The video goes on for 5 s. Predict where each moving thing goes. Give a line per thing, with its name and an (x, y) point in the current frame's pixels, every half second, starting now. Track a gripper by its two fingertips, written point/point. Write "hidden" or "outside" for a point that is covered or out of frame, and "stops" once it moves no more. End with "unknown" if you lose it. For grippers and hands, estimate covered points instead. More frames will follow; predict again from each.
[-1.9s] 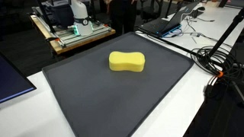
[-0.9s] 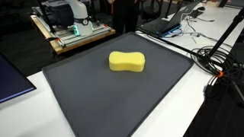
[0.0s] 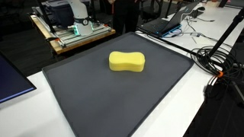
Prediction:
gripper: outside outside (127, 12)/(127, 13) (136, 21)/(135, 21) (140, 26)/(142, 26) (143, 29)/(146, 29) (143, 29)/(147, 29) (148, 35)/(155, 35) (147, 38)/(157, 42) (143, 38)/(154, 46) (143, 48)/(157, 53)

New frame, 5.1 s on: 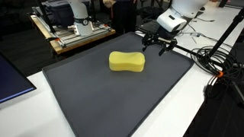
gripper: (143, 51)/(158, 55) (135, 57)/(151, 57) (130, 58)/(147, 58) (128, 59)/(145, 57) (122, 59)/(139, 54) (115, 67)/(130, 57) (103, 70)/(118, 59) (94, 63)/(109, 53) (91, 64)/(106, 54) (88, 63)/(102, 55) (84, 55)/(96, 49)

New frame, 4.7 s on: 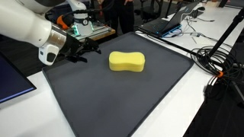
gripper: (86, 61)/(99, 54) (86, 50)/(97, 45) (94, 39)/(105, 34) (107, 30)/(120, 25) (112, 27)/(125, 22) (121, 24)/(134, 16) (138, 23)/(148, 14) (139, 38)/(149, 30) (137, 50)/(148, 43) (137, 60)/(147, 53) (136, 64)/(146, 57)

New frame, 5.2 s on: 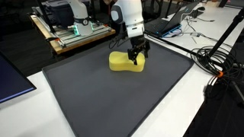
gripper: (136, 64)/(146, 58) (137, 65)/(146, 59) (137, 66)/(145, 60) (139, 66)/(143, 63) (140, 65)/(141, 64) (140, 65)/(141, 64) (140, 65)/(141, 64) (140, 65)/(141, 64) (140, 65)/(141, 64) (138, 66)/(144, 62) (137, 65)/(147, 58)

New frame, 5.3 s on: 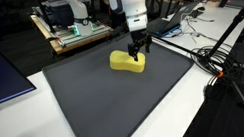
gripper: (137, 61)/(147, 53) (137, 53)/(150, 46) (139, 58)/(151, 50) (139, 69)/(150, 59) (138, 75)/(148, 64) (136, 74)/(146, 62) (136, 69)/(145, 56) (144, 60)/(154, 49) (145, 58)/(157, 50) (147, 52)/(159, 50) (149, 48)/(161, 50)

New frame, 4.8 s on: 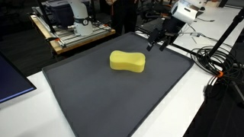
gripper: (148, 50)/(160, 50) (151, 47)/(163, 49) (149, 42)/(161, 44) (147, 38)/(160, 39) (148, 40)/(160, 40) (138, 47)/(148, 46) (127, 48)/(135, 44) (118, 47)/(125, 40) (112, 47)/(119, 38) (105, 49)/(113, 40) (105, 55)/(114, 45)

